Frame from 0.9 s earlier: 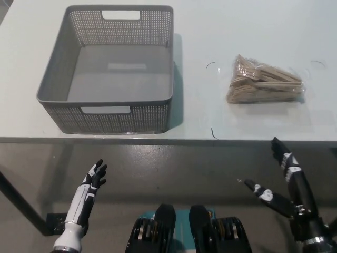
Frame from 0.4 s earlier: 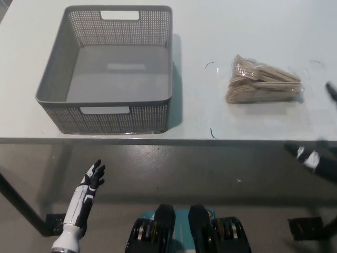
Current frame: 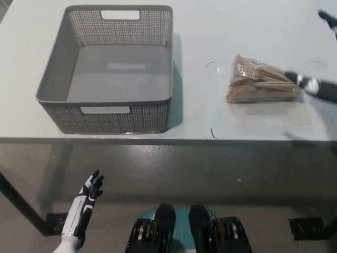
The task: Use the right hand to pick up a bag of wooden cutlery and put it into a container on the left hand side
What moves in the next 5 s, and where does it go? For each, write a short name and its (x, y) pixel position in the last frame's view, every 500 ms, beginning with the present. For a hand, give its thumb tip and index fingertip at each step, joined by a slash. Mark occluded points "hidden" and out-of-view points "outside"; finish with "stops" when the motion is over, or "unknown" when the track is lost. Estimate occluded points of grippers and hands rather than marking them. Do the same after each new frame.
clear bag of wooden cutlery: (262, 82) (262, 82) (262, 82) (262, 82) (262, 82) (262, 82) (262, 82) (262, 83) (260, 82) (257, 83) (254, 83)
left hand: (97, 184)/(98, 171) (96, 185)/(97, 172) (91, 183)/(95, 169) (93, 179)/(96, 166) (94, 180)/(99, 165) (96, 179)/(101, 164) (97, 175)/(101, 161) (100, 175)/(104, 160) (107, 179)/(108, 161) (113, 179)/(111, 159) (117, 177)/(113, 157)
right hand: (286, 74)/(319, 12) (273, 31)/(295, 0) (284, 42)/(292, 2) (286, 59)/(288, 21) (289, 70)/(290, 36) (285, 84)/(284, 54) (282, 93)/(281, 63) (279, 101)/(281, 72) (276, 101)/(279, 70) (263, 101)/(267, 69) (255, 99)/(258, 68)

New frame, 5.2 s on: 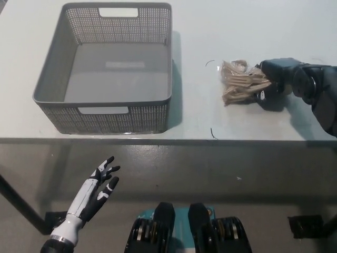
clear bag of wooden cutlery: (253, 83) (258, 61) (263, 42) hidden (130, 9) (94, 27) (112, 86) stops
left hand: (117, 177)/(113, 157) (116, 177)/(113, 157) (115, 177)/(112, 157) (117, 180)/(114, 159) (120, 183)/(117, 163) (123, 185)/(118, 164) (127, 184)/(122, 164) (131, 184)/(126, 162) (129, 183)/(126, 162) (120, 184)/(123, 166) (110, 184)/(113, 167)
right hand: (254, 97)/(256, 67) (256, 77)/(261, 45) (257, 36)/(267, 16) (207, 0)/(214, 0) (126, 11)/(133, 1) (95, 40)/(107, 2) (110, 64)/(118, 21) (135, 48)/(145, 11) (187, 23)/(206, 11) (222, 124)/(243, 74) (242, 212)/(266, 169)

